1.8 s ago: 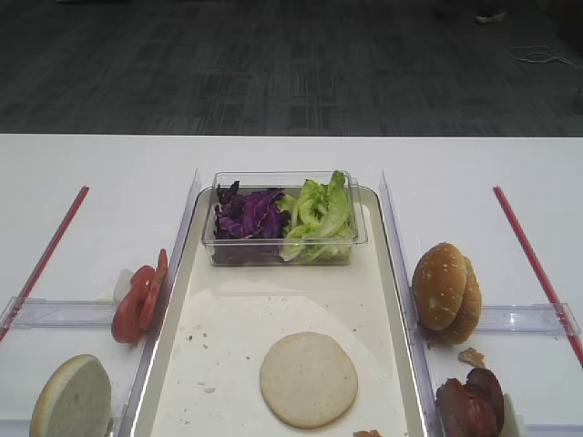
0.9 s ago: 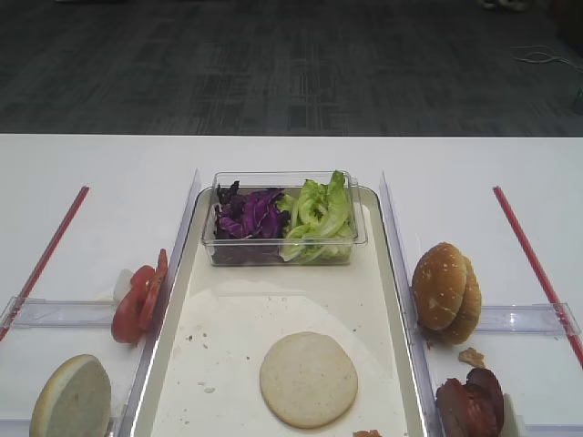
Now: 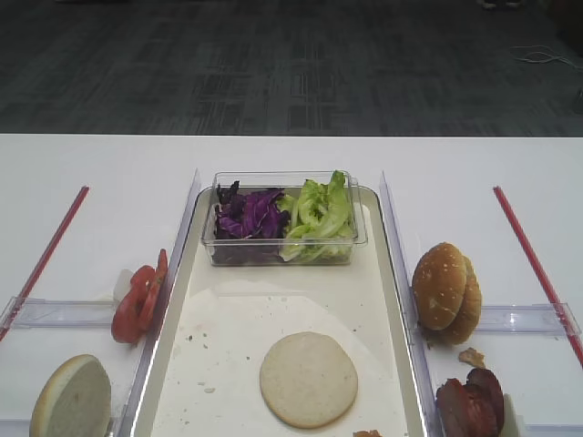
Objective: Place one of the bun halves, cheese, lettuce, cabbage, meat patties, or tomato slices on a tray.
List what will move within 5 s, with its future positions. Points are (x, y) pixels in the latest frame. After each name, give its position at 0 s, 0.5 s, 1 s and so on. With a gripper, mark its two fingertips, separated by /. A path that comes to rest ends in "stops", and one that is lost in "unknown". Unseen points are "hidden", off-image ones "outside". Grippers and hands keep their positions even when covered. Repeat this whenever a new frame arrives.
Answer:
black robot gripper: outside outside outside outside outside outside outside outside (496, 118)/(549, 121) (482, 123)/(533, 124) (473, 128)/(516, 130)

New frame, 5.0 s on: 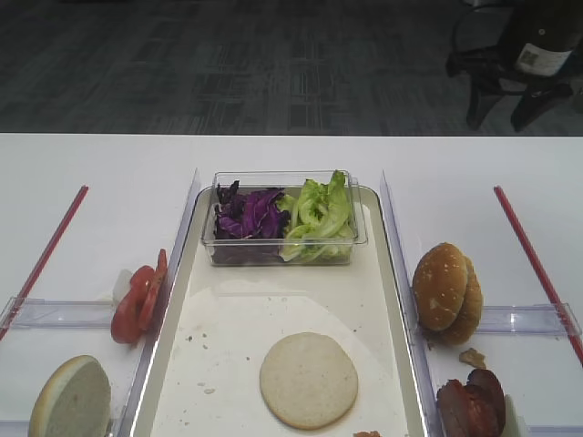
green lettuce leaf: (325, 215) (325, 215) (325, 215) (325, 215) (325, 215) (325, 215) (325, 216) (324, 219) (322, 214) (320, 197) (318, 175)
black robot gripper: (473, 128)/(516, 130) (423, 134)/(461, 134) (365, 133)/(402, 132) (317, 159)/(354, 159) (311, 181)/(348, 181) (307, 202)/(343, 202) (314, 208)/(348, 208) (324, 218)/(343, 218) (328, 209)/(335, 210) (327, 189)/(333, 190) (323, 173)/(329, 174)

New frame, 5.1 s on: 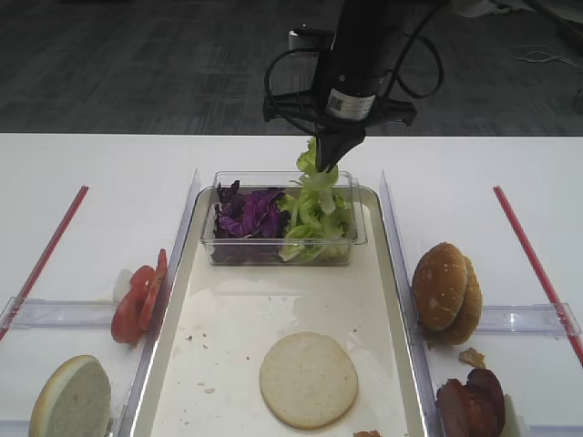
green lettuce leaf: (317, 170) (318, 200) (319, 231) (320, 273) (314, 326) (305, 354) (305, 366) (307, 382) (306, 385) (307, 391) (310, 391)
black robot gripper: (322, 170)/(328, 171) (323, 200)/(330, 199) (325, 229)/(333, 227) (327, 274)/(335, 270) (323, 331)/(331, 327) (313, 359)/(321, 355) (313, 368)/(321, 364) (318, 376)/(326, 372) (314, 375)/(322, 371) (309, 390)/(325, 382) (288, 395)/(336, 374)

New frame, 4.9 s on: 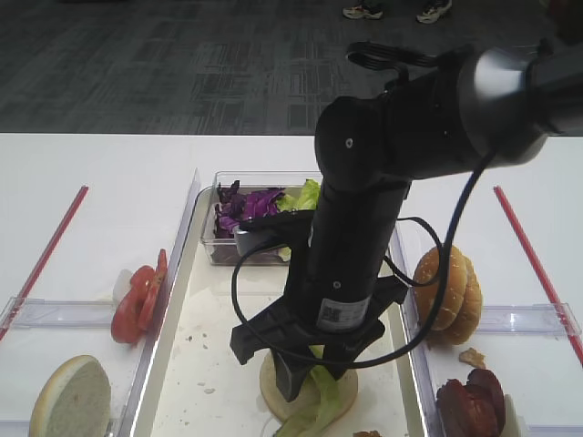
green lettuce leaf: (311, 392) (308, 387) (305, 381) stops
black robot gripper: (289, 401)/(336, 379) (285, 369)/(333, 347) (284, 333)/(333, 312) (302, 281)/(351, 266) (363, 219)/(411, 217) (429, 193)/(477, 196) (486, 183)/(537, 187) (532, 180)/(581, 185) (554, 195)/(581, 201) (574, 214)/(581, 221) (581, 237)/(581, 244)

